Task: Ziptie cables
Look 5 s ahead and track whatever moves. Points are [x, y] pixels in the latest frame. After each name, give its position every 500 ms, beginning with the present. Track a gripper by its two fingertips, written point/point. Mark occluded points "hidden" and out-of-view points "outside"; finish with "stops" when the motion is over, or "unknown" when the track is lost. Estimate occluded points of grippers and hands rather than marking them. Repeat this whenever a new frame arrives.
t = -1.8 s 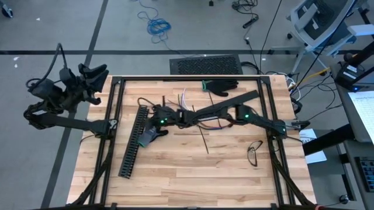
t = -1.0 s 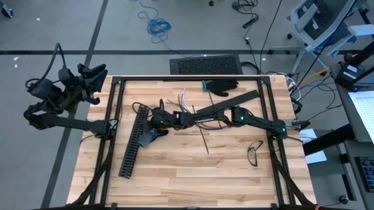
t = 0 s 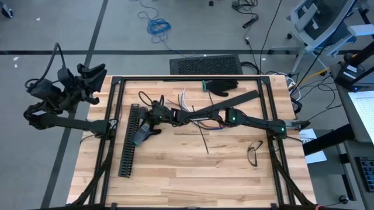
robot's left gripper: [111, 66]/[113, 71] [134, 92]/[137, 96] [139, 104]/[142, 107] [134, 115]/[139, 118] [133, 111]/[138, 114] [138, 109]/[141, 113] [139, 109]/[143, 113] [133, 130]/[137, 133] [115, 142]/[119, 144] [119, 141]/[119, 141] [125, 144]/[125, 144]
robot's right gripper: [136, 114]/[140, 116] [131, 116]/[132, 116] [191, 75]/[194, 69] [215, 65]/[219, 59] [214, 71]/[218, 65] [214, 74]/[217, 68] [213, 77]/[216, 71] [214, 78]/[217, 72] [211, 78]/[214, 72] [208, 81]/[211, 76] [208, 86]/[211, 80]

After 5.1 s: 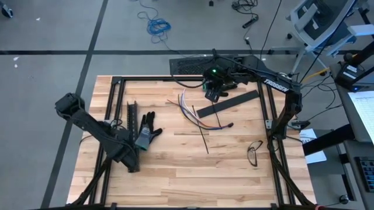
black slotted cable duct: [133, 137] [140, 139] [173, 143] [173, 143] [173, 143] [175, 144] [172, 144] [170, 145] [174, 147] [177, 149] [178, 147]
gray and black work glove: [147, 131] [152, 131] [181, 132] [181, 132] [181, 132] [180, 132] [179, 132] [178, 133] stops
robot's left gripper: [123, 143]/[123, 143] [133, 147]/[133, 147] [169, 147]/[169, 147] [149, 107]/[149, 107] [126, 85]/[126, 85] [127, 90]/[127, 90] [127, 90]/[127, 90] stops
robot's right gripper: [208, 86]/[211, 80] [210, 89]/[213, 83] [209, 87]/[212, 82] [185, 123]/[188, 118] [171, 142]/[176, 133] [175, 139]/[179, 133] [169, 137]/[169, 137] [182, 147]/[182, 147] [182, 158]/[182, 158] [183, 153]/[183, 153] [181, 137]/[181, 137]

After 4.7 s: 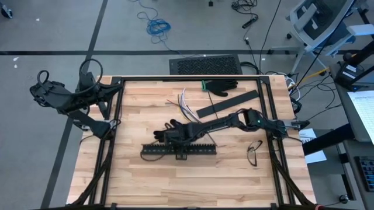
gray and black work glove: [175, 134] [176, 130] [176, 127] stops
robot's left gripper: [126, 87]/[126, 87] [126, 87]/[126, 87] [126, 87]/[126, 87] [126, 87]/[126, 87] [126, 87]/[126, 87] [126, 87]/[126, 87] [132, 94]/[132, 94] [136, 93]/[136, 93] [135, 91]/[135, 91] stops
robot's right gripper: [181, 146]/[181, 146] [181, 136]/[181, 136] [178, 140]/[178, 138] [176, 141]/[176, 138] [176, 141]/[176, 132] [197, 117]/[197, 107] [223, 125]/[226, 116] [228, 131]/[229, 122] [226, 128]/[226, 119] [226, 130]/[227, 124] [227, 129]/[227, 129]

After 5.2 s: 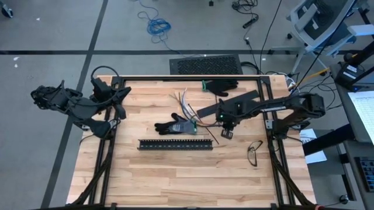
multicolored wire bundle: [195, 116] [194, 111] [191, 109] [190, 104] [190, 102] [190, 101] [190, 99] [190, 96] [190, 92] [190, 88] [191, 83]
black zip tie: [217, 106] [213, 101] [209, 98] [206, 95] [205, 93] [204, 92] [204, 90] [203, 87] [203, 84] [203, 81] [202, 79]
robot's left gripper: [134, 88]/[134, 88] [155, 94]/[155, 96] [182, 100]/[182, 106] [187, 108]/[186, 115] [190, 102]/[189, 108] [189, 100]/[188, 107] [191, 100]/[191, 106] [189, 96]/[189, 96] [185, 92]/[185, 97] [188, 83]/[190, 90] [190, 73]/[194, 78]
robot's right gripper: [224, 127]/[224, 127] [218, 120]/[218, 120] [214, 115]/[214, 115] [209, 111]/[209, 110] [207, 110]/[208, 110] [206, 109]/[206, 109] [203, 109]/[203, 108] [200, 105]/[200, 104] [203, 100]/[203, 100] [203, 98]/[203, 97] [202, 95]/[202, 95]

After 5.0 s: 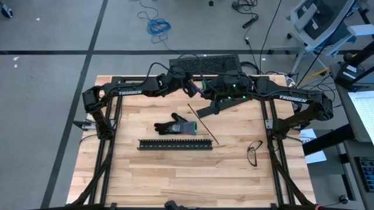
multicolored wire bundle: [191, 83] [189, 80] [187, 78] [183, 83] [179, 97] [174, 111] [169, 125] [168, 133] [171, 133] [173, 135] [173, 137]
black zip tie: [202, 79] [203, 77] [203, 78] [203, 87] [202, 98] [198, 110] [194, 121] [191, 128] stops
robot's left gripper: [190, 73]/[194, 78] [178, 60]/[184, 64] [162, 46]/[168, 50] [155, 47]/[162, 51] [148, 63]/[156, 67] [145, 84]/[152, 87] [142, 98]/[149, 103] [145, 113]/[151, 117] [142, 121]/[147, 124] [134, 122]/[139, 125] [136, 126]/[141, 129]
robot's right gripper: [202, 95]/[202, 95] [201, 91]/[201, 91] [202, 92]/[202, 92] [200, 102]/[200, 102] [196, 116]/[196, 116] [188, 136]/[188, 136] [182, 144]/[182, 143] [192, 145]/[192, 145] [195, 139]/[195, 138] [195, 143]/[195, 142] [202, 144]/[202, 143]

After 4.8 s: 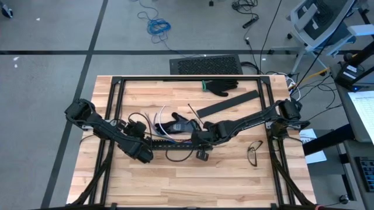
robot's left gripper: [135, 124]/[139, 127] [135, 129]/[140, 132] [134, 131]/[139, 134] [131, 135]/[134, 140] [109, 147]/[110, 153] [132, 136]/[134, 142] [154, 114]/[155, 120] [141, 106]/[143, 111] [139, 101]/[142, 106] stops
robot's right gripper: [199, 144]/[199, 144] [204, 144]/[204, 143] [211, 145]/[213, 139] [213, 143]/[214, 136] [217, 139]/[218, 132] [211, 122]/[215, 116] [193, 127]/[196, 121] [172, 133]/[176, 129] [170, 132]/[174, 130] [173, 121]/[178, 119] [170, 100]/[173, 99]

